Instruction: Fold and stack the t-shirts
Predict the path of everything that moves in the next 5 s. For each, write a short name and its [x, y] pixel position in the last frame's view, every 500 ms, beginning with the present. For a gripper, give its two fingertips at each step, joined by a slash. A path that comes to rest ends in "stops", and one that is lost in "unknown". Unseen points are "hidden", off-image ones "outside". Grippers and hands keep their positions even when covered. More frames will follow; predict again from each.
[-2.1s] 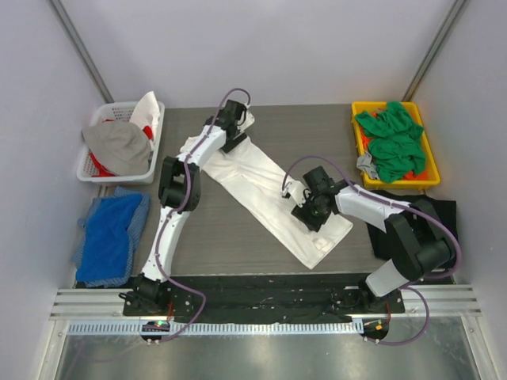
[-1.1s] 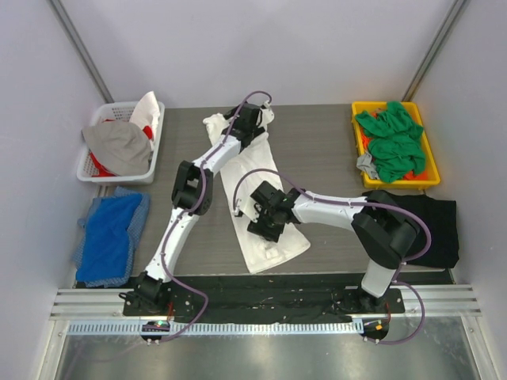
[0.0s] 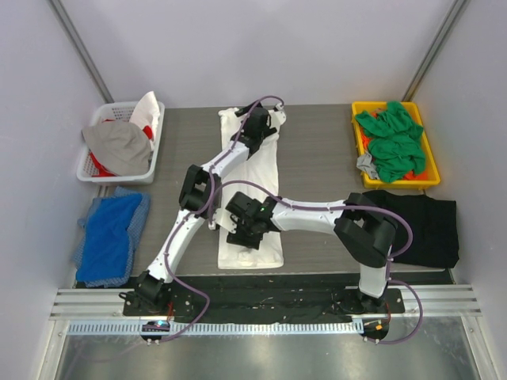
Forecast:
robot's left gripper: [243, 111]/[255, 129] [242, 109]/[253, 127] [236, 101]/[248, 118] [215, 112]/[231, 132] [206, 195]/[217, 219] [207, 233]/[214, 256] [214, 243]/[219, 265] [217, 227]/[227, 241] [218, 228]/[232, 231] [214, 226]/[229, 227] [201, 212]/[211, 227]
robot's right gripper: [248, 246]/[249, 233] [254, 234]/[256, 221] [261, 224]/[264, 211] [277, 215]/[283, 201] [288, 239]/[292, 225] [284, 253]/[287, 240] [282, 252]/[284, 238] stops

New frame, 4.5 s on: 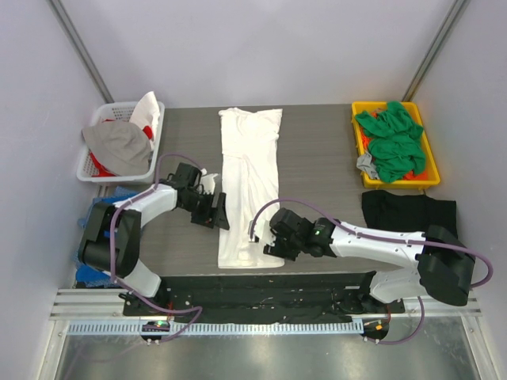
robot's left gripper: [214, 226]/[229, 227] [202, 207]/[213, 222] [203, 249]/[206, 270] [217, 253]/[219, 273] [224, 249]/[227, 268] [224, 250]/[225, 260] [224, 254]/[224, 255] stops
robot's right gripper: [280, 252]/[282, 239] [279, 252]/[281, 238] [279, 252]/[281, 238] [279, 251]/[281, 238] [279, 250]/[281, 236] [279, 249]/[281, 236] [279, 256]/[281, 242] [277, 272]/[277, 258] [276, 269]/[275, 255] [275, 267]/[273, 255] [271, 259]/[271, 259]

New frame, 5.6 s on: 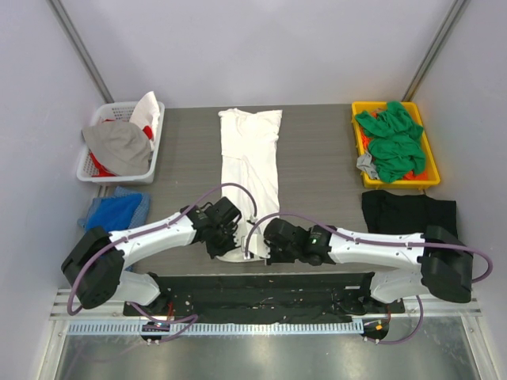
white t-shirt: [250, 185] [250, 179] [250, 172] [250, 166] [249, 162] [249, 160] [249, 157] stops
robot's left gripper: [223, 252]/[223, 254] [225, 236]/[225, 237] [226, 217]/[226, 219] [226, 198]/[227, 200] [225, 184]/[225, 185] [226, 170]/[227, 171] [227, 166]/[228, 167] [223, 167]/[224, 169] [222, 161]/[225, 164] [219, 145]/[223, 149] [215, 140]/[225, 148]
robot's right gripper: [275, 251]/[275, 251] [278, 241]/[278, 241] [281, 221]/[281, 221] [275, 202]/[275, 202] [270, 182]/[270, 182] [270, 173]/[270, 173] [267, 164]/[267, 164] [265, 164]/[265, 164] [266, 164]/[268, 156] [267, 159]/[269, 150] [273, 162]/[278, 150]

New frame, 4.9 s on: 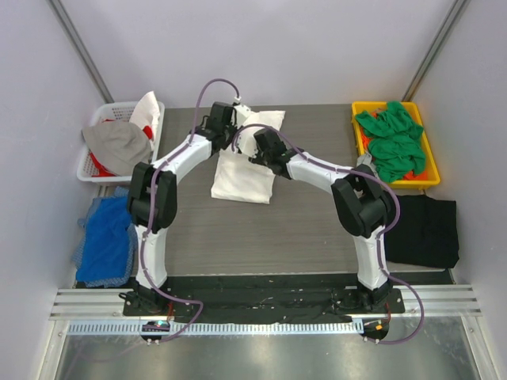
robot's left gripper: [216, 132]/[224, 139] [218, 150]/[227, 159] [224, 152]/[233, 159] [222, 147]/[231, 154] [222, 138]/[230, 144] [212, 133]/[223, 141] [205, 177]/[215, 187] [210, 185]/[219, 195] [212, 189]/[220, 199] stops
robot's right gripper: [271, 157]/[274, 148] [275, 162]/[281, 150] [270, 168]/[276, 157] [266, 166]/[271, 155] [269, 167]/[274, 156] [272, 165]/[279, 153] [266, 191]/[272, 178] [268, 203]/[273, 190] [268, 206]/[273, 193] [265, 204]/[269, 192] [266, 202]/[268, 195]

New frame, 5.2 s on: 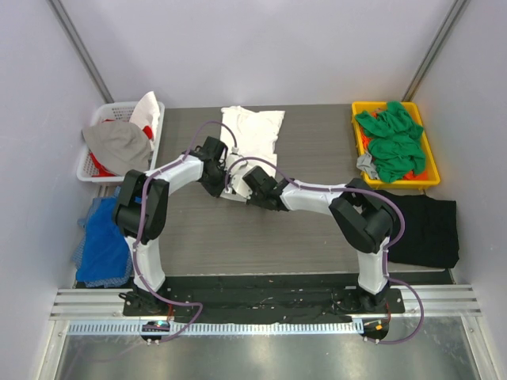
white t-shirt: [249, 155] [251, 173] [252, 193] [250, 192] [247, 190] [246, 187] [246, 183] [246, 180] [245, 177] [245, 173] [244, 170]
robot's left gripper: [217, 194]/[219, 195] [217, 207]/[217, 207] [209, 231]/[209, 231] [201, 235]/[201, 235] [207, 218]/[207, 218] [215, 199]/[216, 199] [218, 182]/[218, 182] [220, 166]/[220, 166] [223, 162]/[223, 162] [223, 154]/[223, 154] [225, 153]/[225, 153]
robot's right gripper: [267, 198]/[267, 198] [268, 210]/[268, 210] [266, 241]/[266, 241] [262, 236]/[262, 236] [265, 215]/[265, 215] [270, 202]/[270, 202] [270, 189]/[270, 189] [273, 174]/[273, 174] [275, 167]/[275, 167] [274, 160]/[274, 160] [274, 159]/[274, 159]

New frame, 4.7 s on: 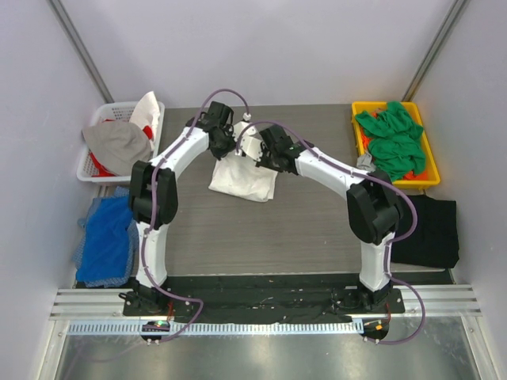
robot's left gripper: [224, 155]/[224, 155] [225, 149]/[225, 149] [221, 138]/[223, 141] [223, 129]/[226, 132] [224, 136]/[229, 142] [224, 145]/[229, 151] [223, 149]/[228, 154] [222, 141]/[229, 148] [222, 143]/[229, 150] [222, 147]/[228, 153] [222, 148]/[227, 154]
robot's right gripper: [275, 161]/[275, 161] [274, 158]/[274, 157] [279, 159]/[281, 153] [280, 156]/[282, 149] [272, 148]/[278, 138] [264, 161]/[269, 150] [266, 164]/[272, 154] [275, 152]/[285, 142] [282, 166]/[294, 163] [271, 166]/[280, 169] [271, 157]/[278, 163]

